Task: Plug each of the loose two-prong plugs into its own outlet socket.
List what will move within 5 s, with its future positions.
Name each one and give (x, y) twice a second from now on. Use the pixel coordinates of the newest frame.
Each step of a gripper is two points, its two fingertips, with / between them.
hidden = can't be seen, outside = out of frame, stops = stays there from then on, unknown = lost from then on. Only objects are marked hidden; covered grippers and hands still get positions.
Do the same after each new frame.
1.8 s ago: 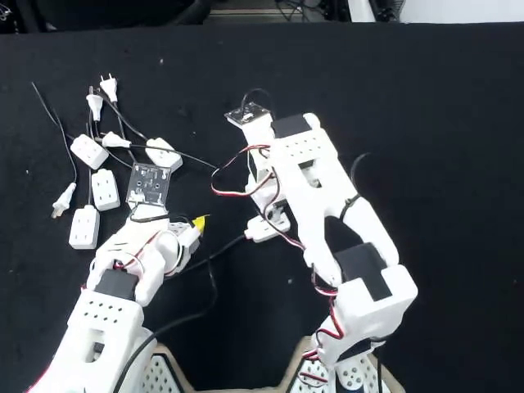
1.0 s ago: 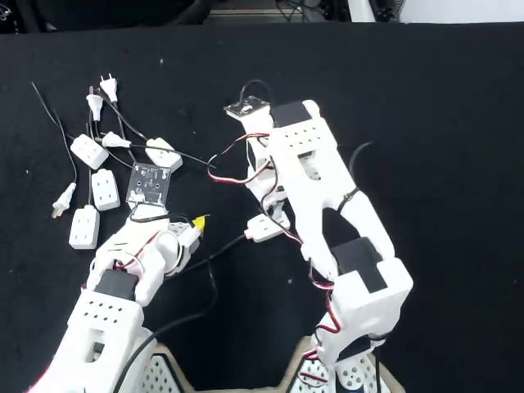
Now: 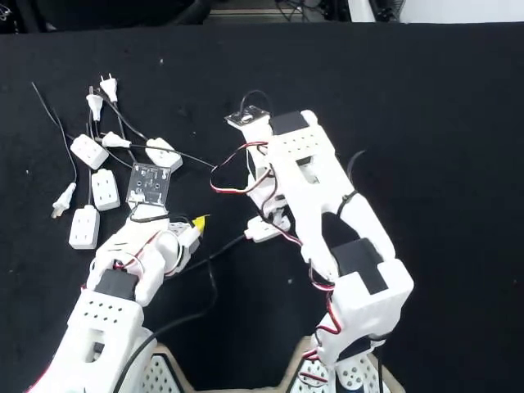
white two-prong plug with black cord: (278, 216) (278, 216) (278, 216) (280, 216) (283, 214) (286, 214) (286, 213) (285, 210) (282, 211) (277, 218) (272, 228)

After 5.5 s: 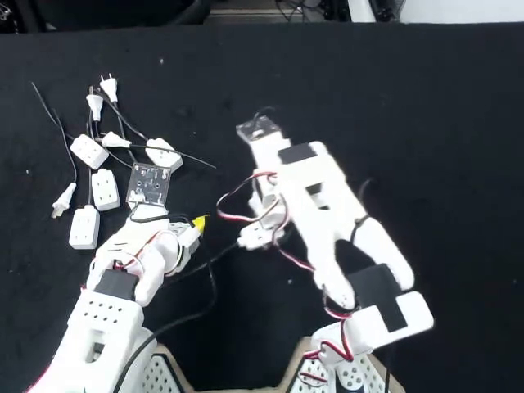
white outlet socket with black cord: (260, 234) (272, 227) (275, 227) (277, 230) (279, 234) (281, 238) (282, 225) (330, 192) (438, 150) (472, 142) hidden
white two-prong plug with black cord: (267, 237) hidden hidden hidden hidden (297, 259) (298, 252) (315, 212) (413, 168) (452, 158) (461, 167)
left gripper: (208, 215)/(203, 223) (208, 215)/(203, 223) (208, 215)/(203, 223) (183, 210)/(178, 216) (151, 203)/(146, 207) (120, 196)/(114, 198) stops
right gripper: (262, 233)/(278, 227) (276, 232)/(296, 223) (278, 231)/(300, 221) (281, 236)/(296, 222) (285, 243)/(290, 224) (288, 250)/(285, 226) (287, 239)/(286, 214) (319, 201)/(342, 189) (427, 156)/(450, 151) (462, 147)/(484, 141) (466, 156)/(491, 151)

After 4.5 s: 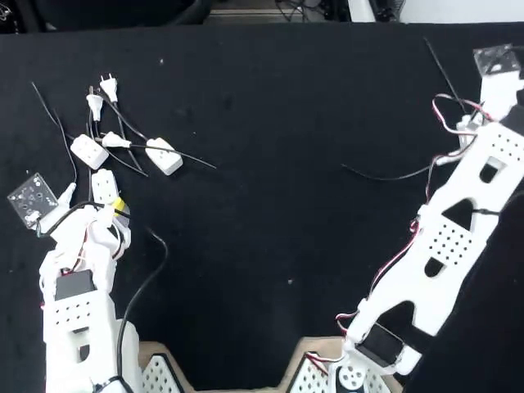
white outlet socket with black cord: (472, 142) hidden (482, 158) stops
white two-prong plug with black cord: (452, 158) (461, 167) hidden hidden (466, 172) stops
left gripper: (120, 196)/(114, 198) (120, 196)/(114, 198) (120, 196)/(114, 198) (120, 196)/(114, 198) (121, 194)/(115, 197) (123, 192)/(116, 195) (118, 177)/(110, 180) (116, 167)/(100, 171) (117, 171)/(94, 175) (115, 189)/(92, 192) (106, 179)/(83, 185)
right gripper: (462, 147)/(484, 141) (466, 156)/(491, 151) (458, 144)/(487, 143) (417, 109)/(450, 110) (319, 155)/(349, 148) (255, 199)/(277, 188) (248, 206)/(269, 194) stops

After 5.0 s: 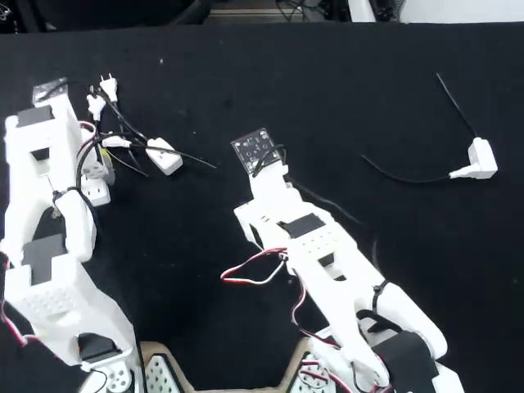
white outlet socket with black cord: (95, 186) (111, 172) (131, 194) (150, 216) (166, 230) (191, 234) (202, 236) (197, 237) (194, 238) (192, 239) (205, 239)
left gripper: (106, 179)/(83, 185) (124, 164)/(99, 168) (130, 174)/(100, 177) (136, 183)/(102, 185) (139, 203)/(103, 201) (176, 228)/(143, 222) (194, 225)/(163, 220) (194, 200)/(165, 199) (174, 204)/(150, 206) (169, 216)/(148, 221) (203, 237)/(184, 239)
right gripper: (247, 207)/(269, 195) (247, 207)/(269, 195) (270, 198)/(292, 189) (292, 190)/(315, 182) (305, 184)/(328, 179) (305, 184)/(328, 179) (305, 184)/(328, 179) (305, 184)/(328, 179) (305, 184)/(328, 179) (305, 184)/(328, 179) (316, 183)/(339, 179)

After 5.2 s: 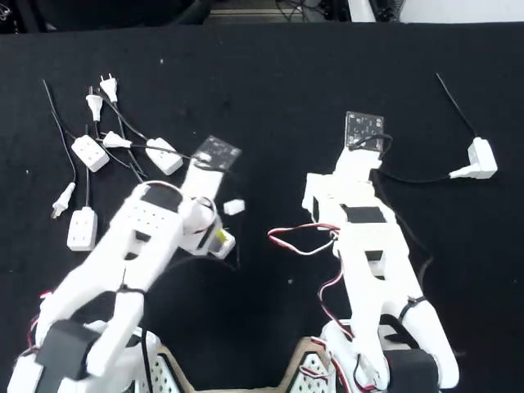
white outlet socket with black cord: (214, 238) (214, 238) (212, 237) (211, 237) (213, 235) (225, 219) (234, 212) (237, 215) stops
left gripper: (221, 245)/(201, 246) (179, 199)/(159, 202) (129, 226)/(122, 216) (150, 221)/(136, 221) (205, 241)/(189, 238) (234, 229)/(216, 226) (237, 213)/(218, 213) (230, 205)/(210, 205) (170, 204)/(149, 206) (110, 203)/(88, 206) (71, 199)/(51, 203)
right gripper: (323, 182)/(346, 179) (323, 182)/(346, 179) (323, 182)/(346, 179) (323, 182)/(346, 179) (332, 180)/(355, 179) stops

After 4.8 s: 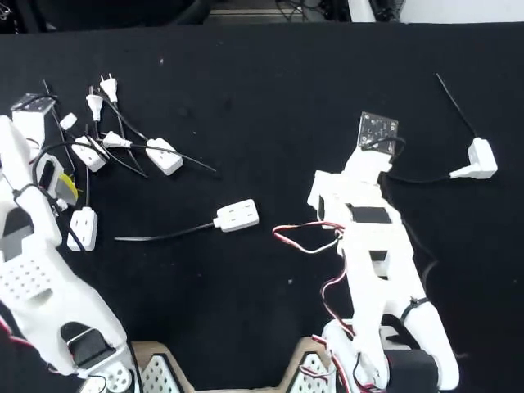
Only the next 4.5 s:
white two-prong plug with black cord: (63, 201) hidden hidden hidden hidden hidden hidden hidden (227, 235) (231, 239)
left gripper: (75, 202)/(52, 206) (65, 195)/(50, 198) (26, 177)/(20, 182) (7, 163)/(0, 168) (76, 162)/(65, 165) (175, 173)/(165, 173) (192, 188)/(182, 187) (210, 203)/(199, 201) (228, 227)/(218, 222) (240, 236)/(230, 231)

